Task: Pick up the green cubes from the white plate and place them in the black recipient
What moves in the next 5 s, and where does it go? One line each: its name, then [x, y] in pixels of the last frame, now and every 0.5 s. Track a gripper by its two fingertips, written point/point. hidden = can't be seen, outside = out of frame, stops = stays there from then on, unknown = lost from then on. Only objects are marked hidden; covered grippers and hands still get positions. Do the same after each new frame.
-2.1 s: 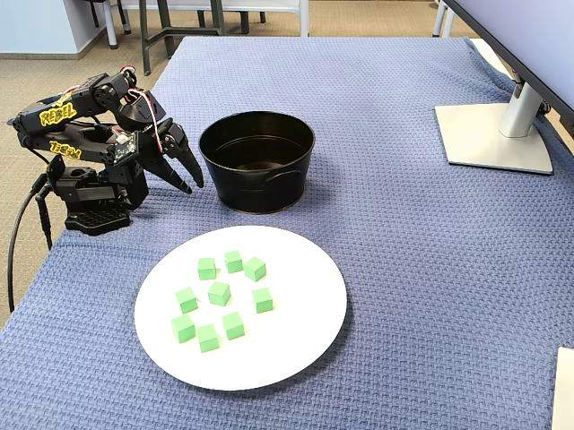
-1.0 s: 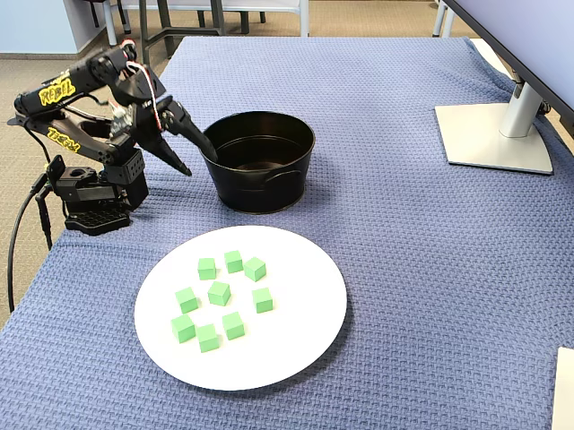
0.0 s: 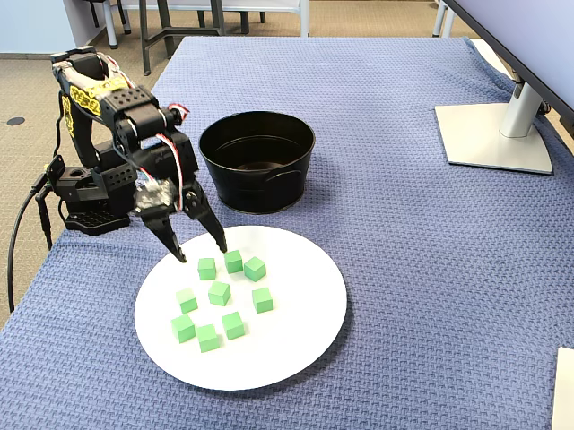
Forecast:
green cube: [206, 269] [206, 269] [205, 270] [204, 270] [202, 270] [204, 252] [216, 207] [229, 161] [237, 133] hidden hidden
gripper: [190, 265]/[215, 260] [186, 277]/[209, 271] [187, 285]/[207, 280] [197, 280]/[216, 275] [197, 277]/[208, 274] [196, 265]/[200, 264] [209, 196]/[212, 195] [222, 131]/[224, 130] [236, 139]/[242, 135] [236, 139]/[270, 121] [221, 216]/[260, 202]

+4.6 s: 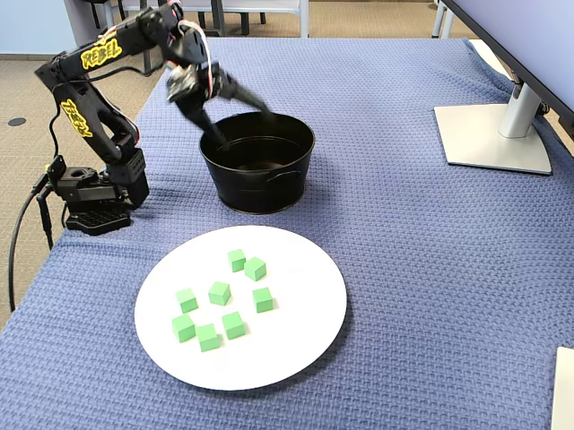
green cube: [236, 261] [236, 261] [236, 261] [236, 261] [236, 261] [234, 261] [225, 228] [215, 175] [238, 152] [271, 171] hidden
gripper: [234, 151]/[269, 135] [221, 227]/[260, 211] [214, 265]/[246, 250] [217, 275]/[246, 261] [228, 269]/[253, 257] [232, 269]/[236, 267] [235, 259]/[238, 257] [213, 176]/[216, 174] [240, 136]/[243, 134] [250, 149]/[284, 127] [252, 176]/[296, 155]

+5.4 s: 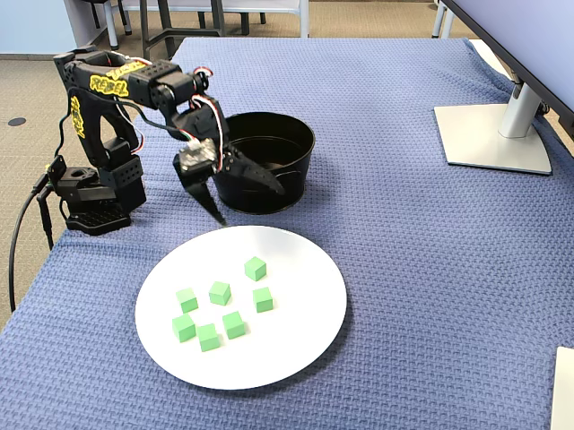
green cube: [255, 269] [255, 269] [255, 269] [255, 269] [254, 270] [251, 272] [242, 247] [232, 179] [235, 139] [235, 157] [234, 168]
gripper: [230, 227]/[278, 209] [222, 264]/[260, 242] [229, 272]/[263, 250] [237, 283]/[271, 261] [245, 284]/[273, 265] [251, 285]/[254, 283] [250, 269]/[253, 267] [229, 188]/[232, 186] [236, 143]/[238, 140] [239, 153]/[255, 138] [244, 147]/[276, 118]

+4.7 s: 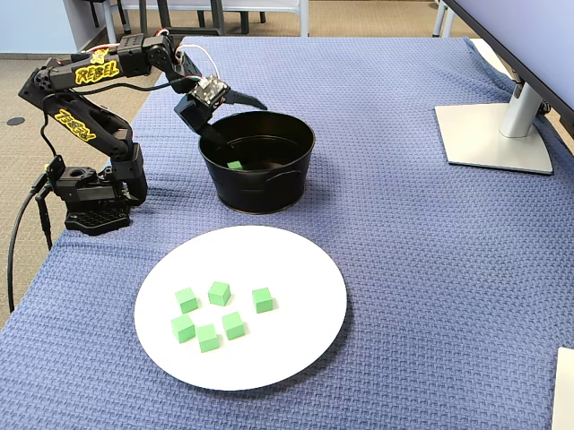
green cube: [219, 294] [219, 294] [219, 294] [219, 294] [219, 294] [219, 294] [219, 294] [219, 294] [218, 294] [214, 284] [215, 215]
gripper: [240, 150]/[268, 122] [236, 180]/[268, 160] [200, 262]/[224, 259] [202, 289]/[222, 293] [215, 279]/[237, 285] [207, 287]/[228, 294] [207, 296]/[226, 302] [211, 303]/[229, 309] [211, 302]/[215, 303] [209, 300]/[212, 301] [207, 235]/[210, 235]

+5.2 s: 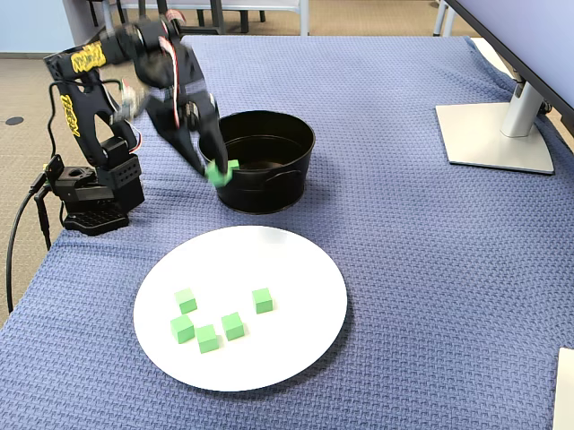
green cube: [218, 174] [236, 175] [253, 175] stops
gripper: [212, 181]/[215, 181] [238, 137]/[241, 135] [249, 134]/[260, 127] [249, 151]/[285, 130] [213, 225]/[253, 211] [191, 274]/[227, 263] [183, 288]/[218, 278] [178, 297]/[212, 287] [170, 308]/[205, 298] [173, 313]/[199, 306] [177, 314]/[182, 313]

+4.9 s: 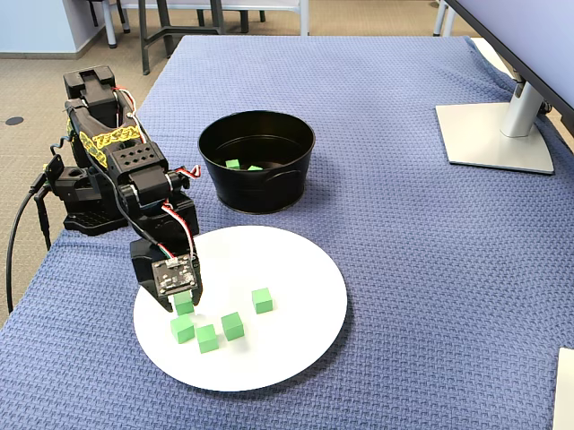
green cube: [183, 303] [181, 299] [190, 241] [202, 171] [222, 138] [244, 147] [252, 159] [253, 162] stops
gripper: [177, 315]/[184, 313] [179, 315]/[183, 314] [182, 262]/[186, 261] [198, 175]/[202, 174] [220, 139]/[223, 138] [244, 146]/[247, 145] [241, 147]/[274, 129] [233, 138]/[270, 118] [233, 135]/[270, 113] [227, 166]/[254, 153] [198, 251]/[233, 240]

